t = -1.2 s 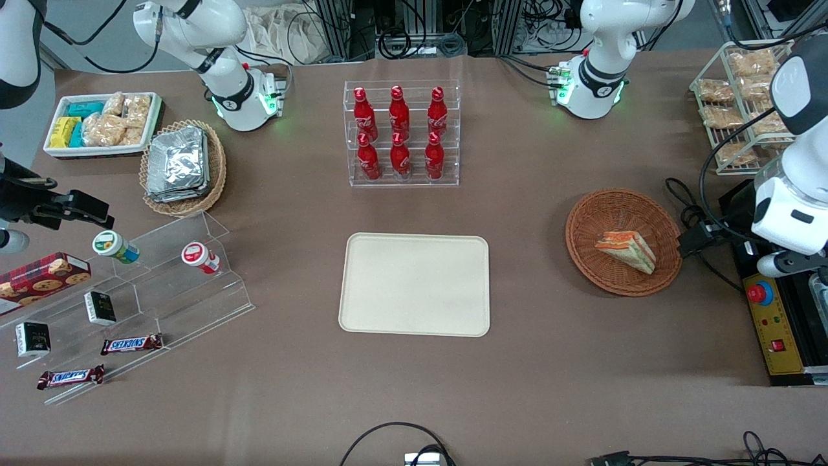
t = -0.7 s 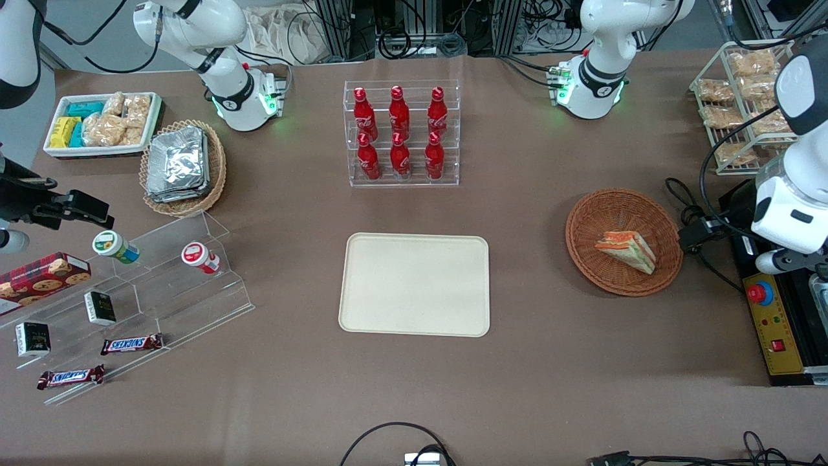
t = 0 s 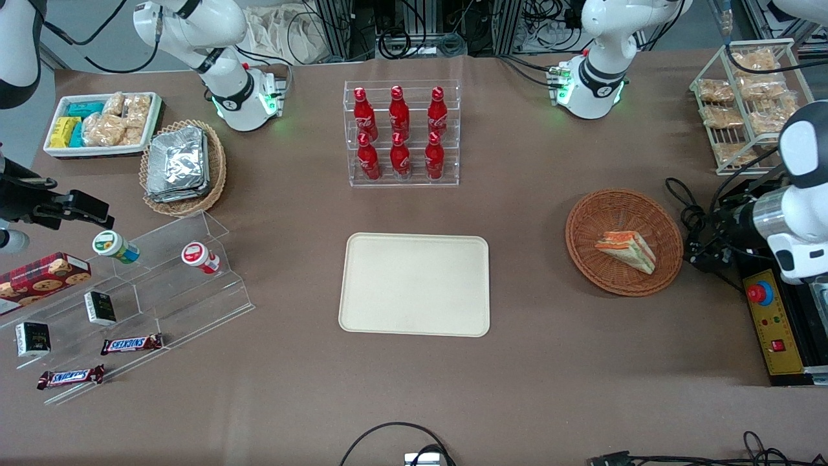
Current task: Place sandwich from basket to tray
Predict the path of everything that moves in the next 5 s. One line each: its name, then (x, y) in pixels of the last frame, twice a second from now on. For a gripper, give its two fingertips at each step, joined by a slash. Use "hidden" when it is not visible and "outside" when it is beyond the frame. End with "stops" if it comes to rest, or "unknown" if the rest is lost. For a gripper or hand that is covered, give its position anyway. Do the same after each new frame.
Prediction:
wrapped triangular sandwich: (627, 250) (627, 250) (627, 250) (630, 250) (632, 250) (635, 250) (607, 265) (557, 292) hidden hidden hidden
gripper: (687, 258)/(705, 221) (655, 268)/(658, 232) (635, 262)/(637, 227) (626, 259)/(633, 226) (622, 256)/(629, 229) (637, 249)/(639, 240) (648, 247)/(652, 240) (555, 280)/(562, 278) (483, 295)/(490, 295) (466, 283)/(472, 283) (459, 285)/(484, 286)

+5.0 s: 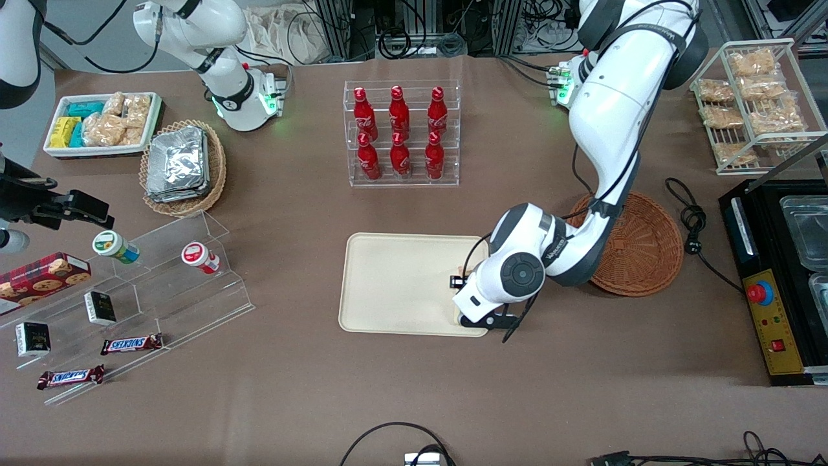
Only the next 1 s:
gripper: (459, 285)/(484, 286) (490, 268)/(532, 270) (546, 210)/(592, 208)

